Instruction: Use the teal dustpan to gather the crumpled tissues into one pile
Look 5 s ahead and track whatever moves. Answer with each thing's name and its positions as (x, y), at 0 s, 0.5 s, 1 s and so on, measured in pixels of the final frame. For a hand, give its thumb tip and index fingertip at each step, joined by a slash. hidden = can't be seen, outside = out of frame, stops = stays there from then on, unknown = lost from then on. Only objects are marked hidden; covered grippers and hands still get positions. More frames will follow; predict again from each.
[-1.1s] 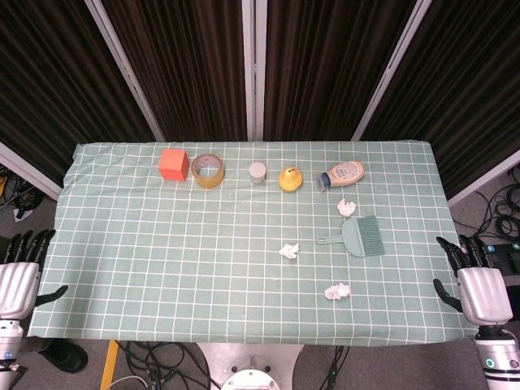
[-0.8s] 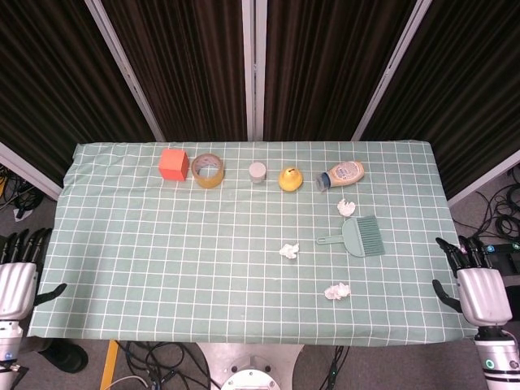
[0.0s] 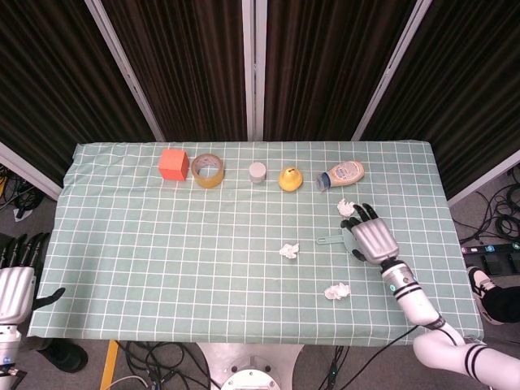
teal dustpan brush: (356, 237) (356, 237) (356, 237) (366, 224) (357, 213) (330, 211) (293, 227) (295, 232) (331, 256) (354, 283) (333, 265)
crumpled white tissue: (346, 208) (346, 208) (346, 208) (346, 208) (346, 208) hidden hidden (282, 238) stops
crumpled white tissue: (337, 291) (337, 291) (337, 291) (337, 291) (337, 291) (337, 291) (337, 291) (337, 291) (337, 291) (336, 290) (328, 284)
left robot hand: (64, 289)/(47, 233) (65, 288)/(49, 234) (64, 288)/(47, 233) (64, 288)/(47, 232) (64, 288)/(47, 232) (62, 288)/(46, 232) (63, 288)/(48, 232) (64, 289)/(48, 233) (71, 287)/(59, 231) (76, 286)/(66, 230) (73, 289)/(61, 233)
right robot hand: (353, 251)/(342, 223) (336, 246)/(325, 223) (330, 245)/(321, 225) (345, 230)/(340, 215) (339, 211)/(335, 198) (313, 207)/(310, 194) (278, 222)/(275, 209) (284, 226)/(279, 214) (320, 252)/(319, 239) (343, 276)/(345, 264) (320, 258)/(322, 247)

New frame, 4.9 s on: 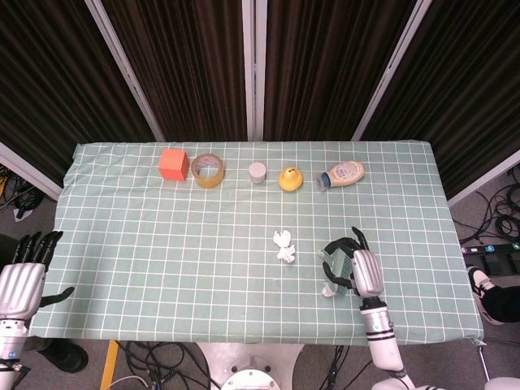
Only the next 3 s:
teal dustpan brush: (337, 269) (317, 247) (321, 236) (306, 247) (288, 238) (294, 233) (348, 227)
crumpled white tissue: (286, 253) (286, 253) (286, 253) (285, 253) (278, 253) (271, 249) (271, 249)
crumpled white tissue: (332, 288) (311, 266) (311, 263) (305, 263) (290, 256) (282, 253) (284, 252)
right robot hand: (324, 263)/(326, 252) (303, 238)/(305, 227) (307, 230)/(308, 218) (292, 241)/(293, 228) (275, 232)/(275, 219) (281, 230)/(279, 218) (327, 229)/(323, 217)

